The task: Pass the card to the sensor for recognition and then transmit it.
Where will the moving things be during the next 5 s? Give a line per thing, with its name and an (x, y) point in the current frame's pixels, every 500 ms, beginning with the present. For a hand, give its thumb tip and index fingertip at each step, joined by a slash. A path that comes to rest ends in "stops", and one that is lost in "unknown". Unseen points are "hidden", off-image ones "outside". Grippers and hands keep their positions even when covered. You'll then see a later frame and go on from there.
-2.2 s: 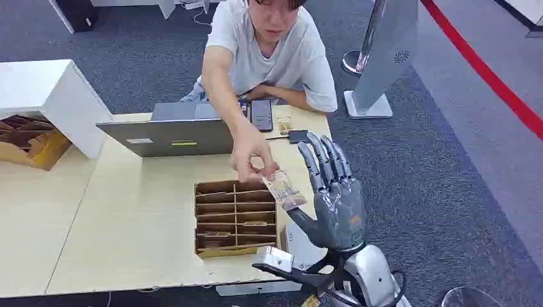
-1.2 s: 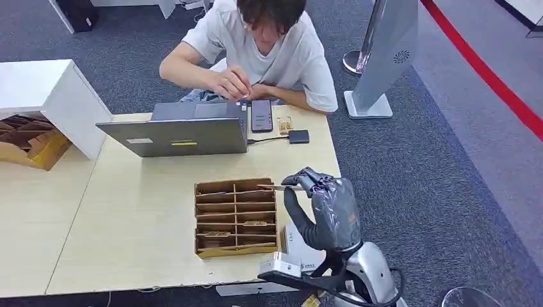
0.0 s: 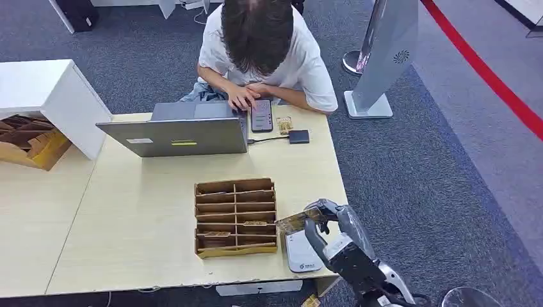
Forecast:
gold printed card: (299, 220) (302, 230) (302, 236) (303, 239) (303, 240) (302, 241) (303, 242) (304, 243) (306, 243) stops
grey robot hand: (309, 221)/(305, 211) (310, 229)/(309, 219) (307, 236)/(311, 224) (307, 239)/(312, 227) (307, 241)/(312, 227) (306, 242)/(312, 228) (307, 242)/(313, 229) (307, 243)/(315, 230) (309, 243)/(316, 231) stops

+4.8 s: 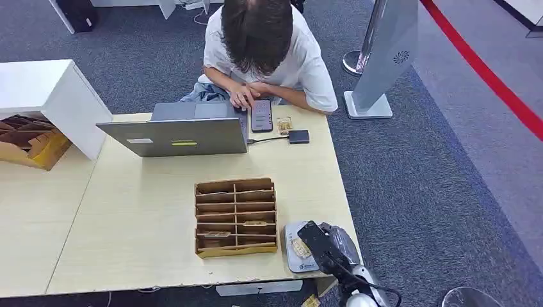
gold printed card: (309, 243) (309, 242) (309, 242) (308, 242) (308, 241) (311, 238) (316, 232) (321, 222) (321, 208) (309, 201) (297, 194)
grey robot hand: (312, 243)/(318, 230) (312, 242)/(319, 228) (312, 242)/(317, 228) (312, 242)/(317, 228) (312, 241)/(317, 228) (314, 237)/(319, 225) (317, 231)/(322, 220) (321, 222)/(329, 212) (322, 211)/(330, 200) (311, 205)/(316, 193) (301, 198)/(302, 186)
human hand on the left: (255, 93)/(254, 107) (256, 92)/(260, 104) (248, 87)/(246, 97) (251, 89)/(252, 102) (248, 87)/(247, 97) (238, 81)/(236, 89) (232, 75)/(230, 84) (243, 73)/(242, 80) (252, 87)/(257, 95) (262, 121)/(262, 136) (272, 156)/(268, 178)

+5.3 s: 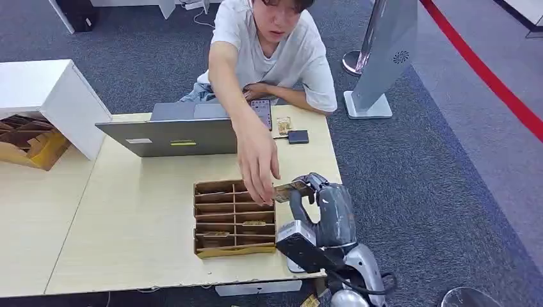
gold printed card: (290, 190) (258, 140) (226, 90) hidden hidden hidden hidden hidden hidden hidden hidden
grey robot hand: (294, 193)/(294, 181) (261, 210)/(268, 171) (227, 226)/(243, 161) (212, 235)/(232, 158) (213, 244)/(222, 170) (218, 250)/(214, 184) (222, 254)/(212, 193) (226, 257)/(210, 201) (228, 256)/(212, 200) (230, 255)/(213, 200) (234, 252)/(217, 200)
human hand on the left: (278, 176)/(271, 203) (248, 130)/(244, 149) (217, 85)/(217, 96) (225, 79)/(224, 86) (232, 87)/(231, 94) (237, 88)/(237, 97) (251, 90)/(252, 101) (262, 92)/(264, 104) (259, 91)/(261, 102) (258, 91)/(261, 101) (252, 91)/(255, 102)

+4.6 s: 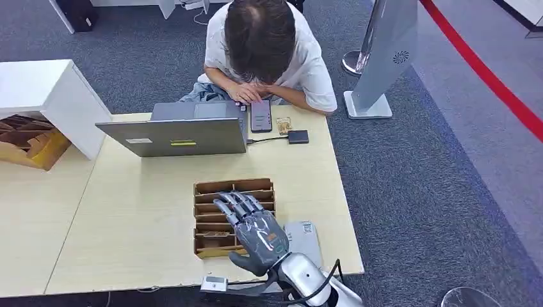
grey robot hand: (231, 254)/(214, 200) (234, 252)/(217, 200) (236, 248)/(219, 198) (237, 246)/(220, 199) (238, 243)/(223, 209) (238, 243)/(224, 208) (239, 243)/(225, 208) (242, 241)/(231, 215) (245, 240)/(235, 218) (247, 239)/(237, 217) (249, 237)/(237, 214)

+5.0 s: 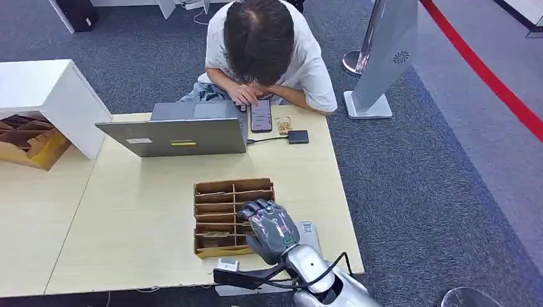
small yellow translucent card: (255, 226) (255, 225) (257, 225) (257, 224) (254, 223) (251, 221) (249, 217) (248, 211) (248, 201) (249, 189) (245, 178)
divided cardboard box: (236, 217) (237, 218) (240, 224) stops
grey robot hand: (249, 237)/(237, 214) (254, 235)/(244, 214) (255, 229)/(251, 216) (254, 227)/(251, 216) (250, 226)/(248, 216) (247, 223)/(245, 214) (245, 220)/(243, 210) (246, 216)/(243, 205) (246, 211)/(243, 198) (247, 203)/(243, 188) (243, 189)/(239, 175)
human hand on the left: (258, 92)/(257, 106) (261, 92)/(262, 105) (255, 91)/(259, 102) (253, 91)/(257, 103) (259, 92)/(262, 105) (260, 92)/(260, 106) (259, 92)/(258, 106) (256, 92)/(257, 105) (248, 85)/(253, 94) (246, 95)/(239, 108) (245, 149)/(234, 161)

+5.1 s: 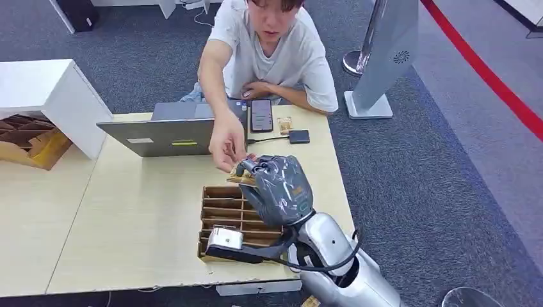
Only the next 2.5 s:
small yellow translucent card: (243, 176) (224, 160) (215, 76) (240, 94) hidden hidden
grey robot hand: (242, 186)/(238, 172) (245, 187)/(238, 153) (236, 204)/(251, 134) (248, 214)/(277, 138) (286, 233)/(309, 157) (330, 249)/(338, 189)
human hand on the left: (244, 160)/(233, 170) (222, 145)/(212, 153) (215, 73)/(216, 80) (234, 88)/(227, 96) (215, 93)/(205, 100) (215, 97)/(205, 107)

